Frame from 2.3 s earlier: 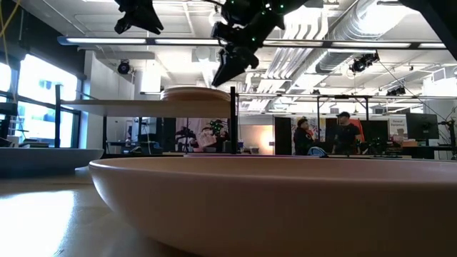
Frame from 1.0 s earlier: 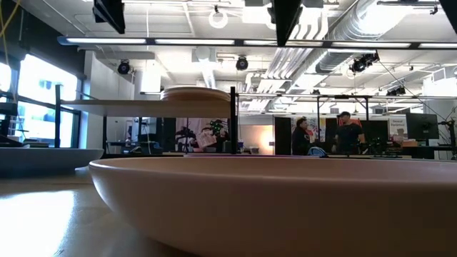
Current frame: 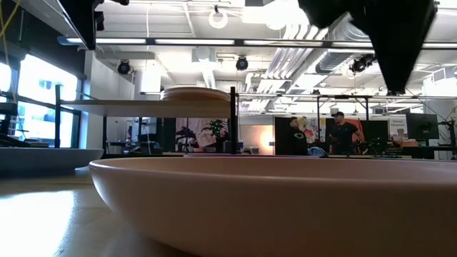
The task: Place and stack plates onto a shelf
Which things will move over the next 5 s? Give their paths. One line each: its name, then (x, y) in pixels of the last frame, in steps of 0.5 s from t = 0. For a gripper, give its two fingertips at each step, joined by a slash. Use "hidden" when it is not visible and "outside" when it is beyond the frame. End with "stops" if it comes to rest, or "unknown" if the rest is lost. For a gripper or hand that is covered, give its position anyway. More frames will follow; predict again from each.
pale green plate: hidden hidden hidden hidden (413, 127) (374, 106) (313, 76) (263, 63) (234, 55) (205, 48) (200, 65)
robot's left gripper: (93, 49)/(92, 46) (99, 49)/(97, 45) (99, 49)/(97, 45) (98, 49)/(97, 45) (103, 51)/(102, 48) (111, 57)/(111, 55) (117, 63)/(117, 62) (133, 68)/(135, 67) (129, 74)/(131, 73) stops
robot's right gripper: (396, 93)/(399, 93) (415, 137)/(419, 133) (429, 163)/(433, 158) (426, 183)/(429, 179) (405, 155)/(405, 155) (334, 88)/(334, 88) (290, 67)/(290, 67) (249, 53)/(249, 53) (224, 40)/(224, 40) (212, 42)/(212, 42) (216, 69)/(216, 69)

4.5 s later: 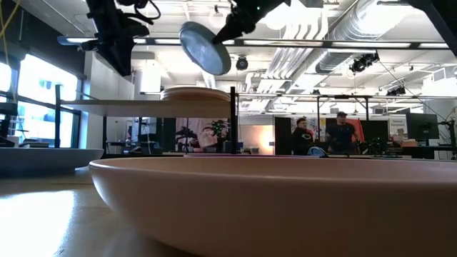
pale green plate: (205, 48) (200, 65) (194, 81) (194, 85) (195, 88) (195, 91) stops
robot's left gripper: (125, 76)/(129, 75) (127, 76)/(131, 75) (127, 76)/(131, 75) (127, 76)/(131, 75) (127, 76)/(131, 75) (128, 76)/(132, 75) (128, 76)/(132, 75) (116, 79)/(119, 77) (88, 92)/(91, 90) (68, 85)/(70, 82) (48, 90)/(49, 87)
robot's right gripper: (212, 42)/(212, 42) (216, 69)/(216, 69) (215, 83)/(215, 83) (216, 88)/(216, 88) (218, 89)/(217, 89) (215, 87)/(213, 86) (218, 80)/(216, 79) (235, 59)/(234, 59) (250, 60)/(249, 61) (246, 54)/(246, 55) (243, 41)/(243, 43)

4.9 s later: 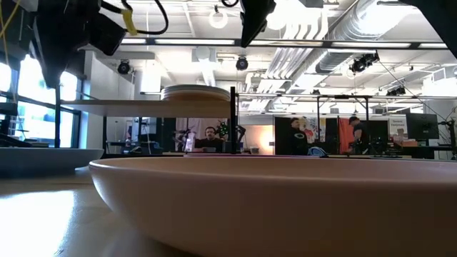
blue plate: (30, 161) (30, 161) (30, 161) (30, 161) (30, 161) (25, 156) (50, 125) (82, 87) (109, 59) (121, 68) (118, 79)
robot's left gripper: (53, 87)/(54, 84) (40, 99)/(41, 97) (42, 113)/(47, 110) (25, 143)/(29, 143) (17, 165)/(20, 170) (10, 165)/(9, 165) (38, 99)/(38, 99) (85, 51)/(85, 51) (111, 44)/(111, 44) (118, 56)/(118, 56) (109, 70)/(109, 70)
robot's right gripper: (243, 44)/(243, 46) (243, 29)/(243, 31) (244, 22)/(243, 25) (245, 16)/(244, 19) (244, 16)/(244, 20) (253, 16)/(253, 19) (256, 17)/(255, 20) (258, 19)/(258, 22) (257, 24)/(256, 27) (255, 33)/(254, 35) (254, 46)/(254, 47)

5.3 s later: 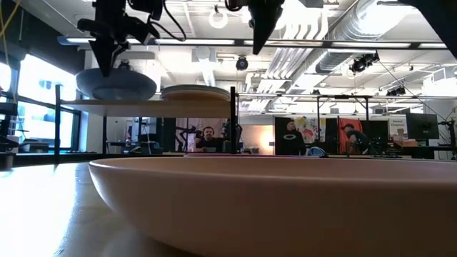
blue plate: (116, 85) (119, 88) (121, 91) (121, 95) stops
robot's left gripper: (107, 77)/(107, 77) (112, 81)/(112, 81) (114, 87)/(114, 87) (114, 88)/(113, 88) (119, 71)/(118, 69) (106, 32)/(106, 26) (78, 1)/outside outside outside outside outside
robot's right gripper: (255, 52)/(255, 54) (257, 57)/(257, 58) (257, 58)/(257, 59) (258, 59)/(257, 60) (255, 52)/(255, 54) (259, 41)/(258, 44) (267, 68)/(262, 73) (294, 126)/(285, 128) (301, 162)/(292, 160) (291, 169)/(283, 167) (288, 166)/(288, 166)

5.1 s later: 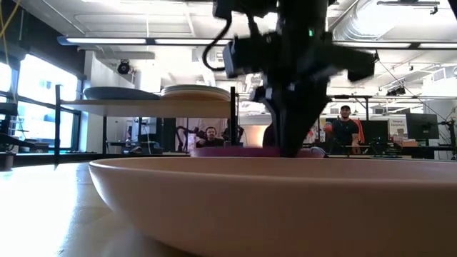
purple plate: (257, 159) (229, 99) (207, 56) (197, 42) (193, 38) (188, 33) (182, 32) (178, 35) (168, 38) (152, 45) (142, 48)
robot's left gripper: outside outside (84, 4)/outside (106, 7)/(91, 2) (125, 21)/(112, 19) (139, 32)/(128, 30) (131, 30)/(127, 29) (128, 30)/(126, 30) (128, 35)/(127, 35) (125, 43)/(125, 43) (120, 44)/(120, 44)
robot's right gripper: (287, 159)/(287, 159) (258, 70)/(258, 70) (234, 11)/(234, 11) (218, 2)/(218, 2) outside outside outside (214, 1)/(213, 1) (215, 8)/(211, 10) outside (244, 29)/(243, 29)

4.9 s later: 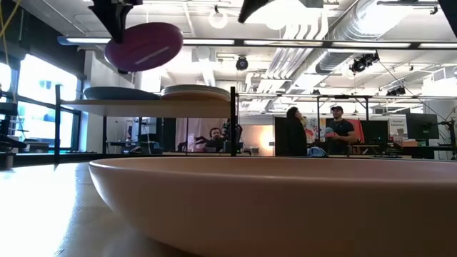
purple plate: (144, 47) (135, 56) (132, 72) (135, 77) (127, 74) (122, 79) (123, 80) (122, 89) stops
robot's left gripper: (122, 44)/(122, 44) (115, 50)/(115, 50) (115, 65)/(115, 65) (118, 71)/(118, 71) (113, 63)/(113, 63) (103, 73)/(103, 73) (103, 73)/(103, 73) (105, 72)/(101, 72) (105, 73)/(102, 72) (113, 67)/(112, 64) (94, 50)/(90, 44)
robot's right gripper: (241, 22)/(240, 22) (249, 42)/(249, 42) (253, 47)/(253, 48) (255, 49)/(255, 50) (255, 49)/(255, 50) (253, 47)/(253, 48) (253, 47)/(253, 48) (253, 47)/(253, 48) (253, 47)/(253, 48) (271, 37)/(270, 43) (315, 47)/(311, 56)

